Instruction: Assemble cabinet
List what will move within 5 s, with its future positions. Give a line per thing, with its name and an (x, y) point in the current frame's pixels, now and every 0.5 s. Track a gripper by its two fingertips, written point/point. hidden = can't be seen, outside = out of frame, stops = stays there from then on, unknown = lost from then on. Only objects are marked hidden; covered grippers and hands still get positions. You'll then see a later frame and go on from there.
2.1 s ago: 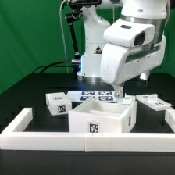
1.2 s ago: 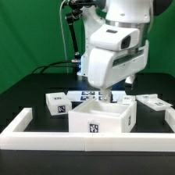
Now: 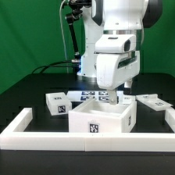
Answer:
white cabinet body: (103, 117) (103, 117) (104, 116) (105, 116) (104, 115) (105, 115) (112, 117) (122, 118) (132, 119) (139, 119) (145, 120)
gripper: (115, 103)/(126, 95) (119, 108)/(130, 99) (119, 115)/(131, 105) (122, 113)/(128, 108) (125, 110)/(126, 110) (124, 110)/(125, 110) (125, 110)/(125, 110) (130, 111)/(130, 110) (136, 111)/(136, 111) (153, 110)/(153, 109) (154, 112)/(154, 111)

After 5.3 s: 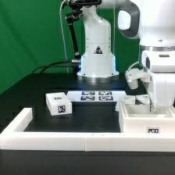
gripper: (155, 113)/(155, 112) (157, 117)/(152, 108) (157, 100)/(150, 91) (152, 92)/(146, 84) (150, 97)/(137, 89) (151, 98)/(137, 89) (154, 97)/(139, 88) (154, 99)/(139, 89) (160, 103)/(146, 93) (159, 100)/(150, 95) (152, 99)/(151, 98)

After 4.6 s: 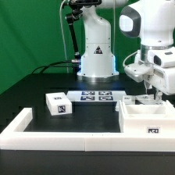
white cabinet door: (154, 102) (152, 101) (150, 92) (146, 88) (147, 90) (148, 92) (149, 94) (150, 94) (150, 94) (150, 95) (151, 98)
gripper: (158, 100)/(151, 95) (152, 99)/(151, 98) (150, 90)/(149, 89) (146, 85)/(145, 84) (147, 87)/(146, 86) (146, 90)/(145, 89) (148, 90)/(148, 90) (150, 91)/(149, 90) (150, 91)/(149, 90) (149, 92)/(149, 92) (151, 94)/(150, 93)

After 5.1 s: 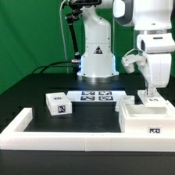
white cabinet door: (152, 98) (153, 100) (155, 102) (156, 105) (158, 108) (160, 111) stops
gripper: (151, 95)/(151, 94) (153, 96)/(152, 96) (153, 97)/(153, 96) (156, 101)/(155, 100) (158, 105)/(157, 104) (160, 109)/(160, 107) (160, 108)/(159, 105) (155, 101)/(149, 91) (136, 85)/(135, 78) (125, 92)/(126, 85) (127, 94)/(127, 86)

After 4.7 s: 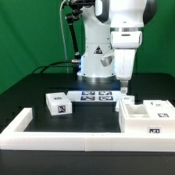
white cabinet door: (126, 104) (126, 104) (126, 104) (125, 104) (126, 103) (126, 99) (127, 93) (129, 92) (129, 92) (130, 92) (131, 93)
gripper: (125, 92)/(126, 85) (127, 97)/(128, 89) (126, 103)/(127, 94) (126, 102)/(126, 98) (127, 101)/(127, 100) (127, 95)/(127, 94) (127, 89)/(127, 88) (130, 88)/(130, 87) (129, 88)/(129, 87) (131, 88)/(131, 87) (131, 90)/(131, 89)

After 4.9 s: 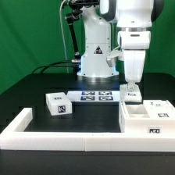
white cabinet door: (131, 93) (131, 94) (132, 95) (132, 95) (131, 95) (131, 95) (131, 96) (132, 97) (133, 98) (134, 101) (135, 105)
gripper: (131, 90)/(131, 89) (132, 90)/(132, 90) (133, 91)/(133, 91) (133, 92)/(133, 91) (132, 92)/(132, 91) (131, 92)/(131, 91) (132, 92)/(132, 91) (133, 94)/(133, 93) (133, 95)/(133, 94) (134, 97)/(134, 96) (135, 102)/(135, 101)

